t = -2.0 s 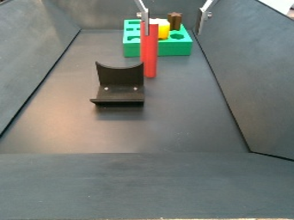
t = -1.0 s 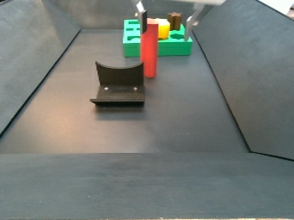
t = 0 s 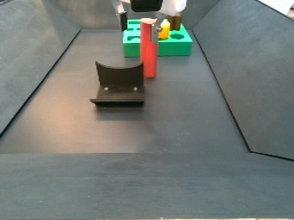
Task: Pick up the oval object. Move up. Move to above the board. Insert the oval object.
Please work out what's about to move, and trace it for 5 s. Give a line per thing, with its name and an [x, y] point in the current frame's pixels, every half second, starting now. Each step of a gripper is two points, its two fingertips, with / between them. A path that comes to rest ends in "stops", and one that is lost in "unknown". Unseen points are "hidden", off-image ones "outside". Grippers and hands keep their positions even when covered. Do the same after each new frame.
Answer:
red oval peg: [149, 48] [149, 48] [149, 48] [149, 48] [150, 48] [151, 48] [151, 47] [151, 45] [149, 35] [152, 24] [155, 15]
gripper: [125, 30]/[152, 41] [128, 32]/[154, 42] [130, 36]/[154, 47] [137, 29]/[160, 40] [138, 30]/[161, 40] [139, 31]/[161, 42] [145, 35]/[156, 39] [145, 31]/[155, 35] [142, 19]/[153, 24] outside/[158, 2] outside

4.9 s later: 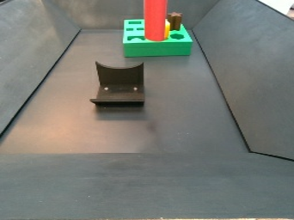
red oval peg: [155, 15] hidden hidden hidden hidden hidden hidden [160, 1] [158, 2] [156, 3] [153, 5]

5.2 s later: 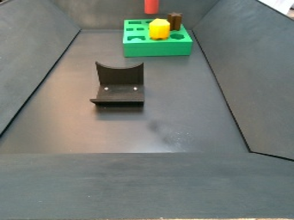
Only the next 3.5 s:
red oval peg: [152, 6] [152, 7] [152, 8] [152, 9] [153, 10] [158, 10] [157, 10] [156, 12]
gripper: outside outside outside outside outside outside outside [151, 2]/[161, 2]

